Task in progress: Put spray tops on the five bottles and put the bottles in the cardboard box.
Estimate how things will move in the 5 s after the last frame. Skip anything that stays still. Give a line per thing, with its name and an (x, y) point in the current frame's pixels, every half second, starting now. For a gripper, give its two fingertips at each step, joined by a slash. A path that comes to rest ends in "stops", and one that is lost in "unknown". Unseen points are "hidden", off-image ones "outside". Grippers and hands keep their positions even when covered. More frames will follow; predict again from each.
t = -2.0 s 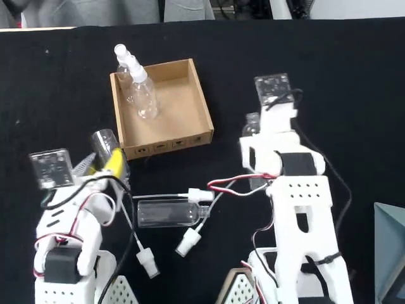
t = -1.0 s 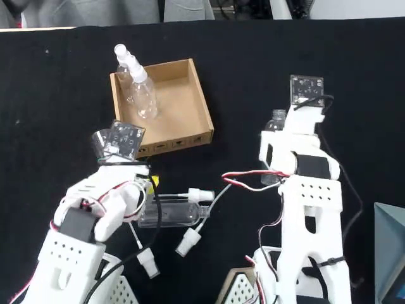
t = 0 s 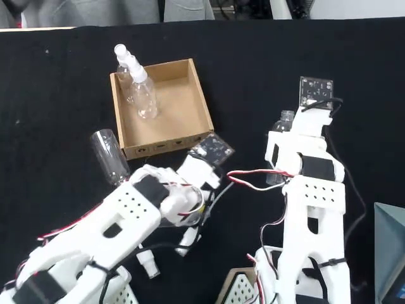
clear plastic bottle: (173, 213) (171, 213) (167, 214) (161, 215) (153, 218) (144, 220) (140, 222) stops
white spray top with tube: (141, 248) (141, 248) (141, 248) (140, 249) (137, 252) (134, 255) stops
left gripper: (187, 195)/(201, 210) (193, 195)/(207, 212) (192, 194)/(205, 210) (187, 193)/(197, 208) (181, 194)/(191, 207) (176, 194)/(185, 207) (174, 193)/(181, 203) (177, 183)/(184, 193) (180, 165)/(188, 176) (185, 165)/(196, 178) (189, 164)/(202, 179)

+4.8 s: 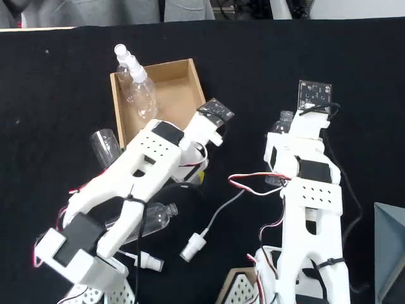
clear plastic bottle: (280, 149) (280, 149) (280, 149) (280, 149) (280, 149) (280, 149) (280, 149) (281, 148) (278, 145) (269, 144) (260, 142)
white spray top with tube: hidden hidden hidden hidden hidden hidden hidden hidden hidden (177, 151) (163, 137)
left gripper: (187, 165)/(201, 179) (192, 163)/(205, 178) (191, 162)/(204, 177) (190, 163)/(202, 177) (189, 165)/(202, 178) (189, 167)/(200, 178) (191, 166)/(199, 175) (190, 161)/(198, 171) (187, 154)/(196, 163) (178, 140)/(191, 147) (162, 126)/(179, 131)
right gripper: (268, 146)/(294, 149) (268, 146)/(294, 149) (268, 146)/(294, 149) (268, 146)/(294, 149) (268, 146)/(294, 149) (268, 146)/(294, 149) (268, 146)/(294, 149) (268, 142)/(294, 145) (263, 138)/(292, 140) (253, 136)/(283, 135) (242, 137)/(274, 134)

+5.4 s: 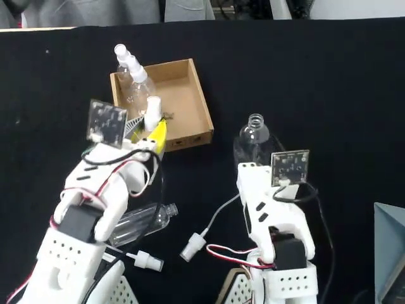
clear plastic bottle: (255, 141) (251, 142) (249, 142) (245, 143) (230, 149) (222, 155) (213, 161) (212, 163) (207, 166) (204, 169) (201, 171)
white spray top with tube: (151, 125) (148, 122) (144, 119) (140, 118) (119, 111) (112, 109) (106, 108) (103, 106) (118, 111) (128, 115) (137, 118)
left gripper: (144, 116)/(164, 119) (139, 113)/(160, 115) (132, 114)/(153, 112) (128, 116)/(146, 109) (107, 110)/(120, 100) (100, 109)/(112, 99) (92, 109)/(103, 98) (89, 108)/(98, 96) (103, 112)/(116, 99) (113, 116)/(127, 103) (122, 119)/(137, 107)
right gripper: (237, 138)/(270, 133) (233, 140)/(266, 134) (231, 140)/(264, 134) (228, 142)/(260, 135) (214, 151)/(244, 137) (208, 161)/(235, 143) (201, 170)/(227, 149) (201, 171)/(226, 151) (196, 175)/(220, 154) (193, 178)/(216, 156) (190, 180)/(212, 157)

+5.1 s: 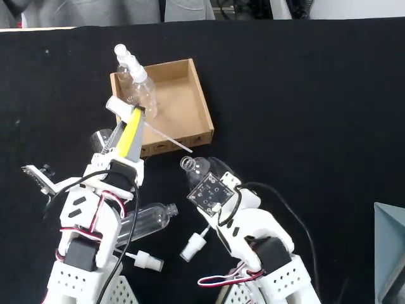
clear plastic bottle: (200, 171) (200, 169) (202, 167) (205, 164) stops
white spray top with tube: (139, 119) (138, 119) (137, 118) (137, 120) (141, 122) (147, 125) (154, 130) (162, 135) (168, 140) (174, 144) (180, 149)
left gripper: (124, 120)/(139, 108) (123, 119)/(138, 107) (121, 119)/(137, 106) (122, 120)/(138, 108) (126, 123)/(142, 111) (132, 125)/(148, 114) (139, 129)/(156, 119) (146, 133)/(164, 124) (153, 136)/(171, 129) (160, 140)/(178, 134) (166, 144)/(184, 140)
right gripper: (189, 181)/(211, 158) (189, 179)/(211, 156) (190, 177)/(212, 154) (193, 174)/(216, 151) stops

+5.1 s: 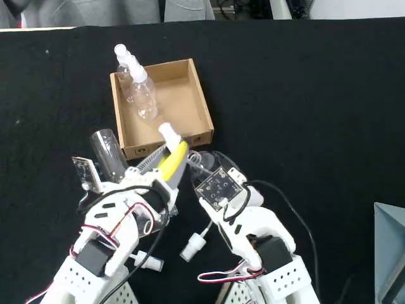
white spray top with tube: (182, 149) (187, 153) (201, 161) (201, 161) (201, 161) (201, 161) (201, 161) (206, 166) (210, 170) stops
left gripper: (168, 145)/(185, 141) (173, 147)/(190, 144) (173, 158)/(203, 154) (159, 142)/(184, 136) (142, 135)/(168, 127) (145, 143)/(171, 139) (145, 141)/(170, 136) (161, 152)/(188, 149) (169, 158)/(197, 157) (144, 148)/(171, 143) (119, 138)/(145, 128)

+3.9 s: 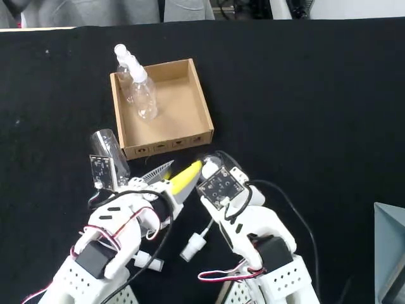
clear plastic bottle: (210, 168) (210, 168) (210, 168) (209, 168) (209, 168) (209, 168) (212, 156) (220, 138) (208, 127) (181, 120) (163, 111)
white spray top with tube: (210, 170) (210, 170) (209, 170) (209, 170) (209, 170) (209, 170) (213, 163) (223, 157) (211, 144) (182, 125) (164, 105)
left gripper: (174, 160)/(202, 160) (149, 150)/(176, 146) (124, 140)/(150, 131) (99, 130)/(125, 117) (91, 139)/(116, 125) (86, 145)/(110, 130) stops
right gripper: (196, 174)/(219, 151) (195, 173)/(218, 151) (195, 173)/(218, 151) (194, 173)/(217, 151) (194, 173)/(217, 151) (194, 173)/(217, 151) (195, 162)/(219, 139) (199, 148)/(229, 124) (188, 138)/(218, 113) (164, 129)/(189, 102) (145, 113)/(171, 93)

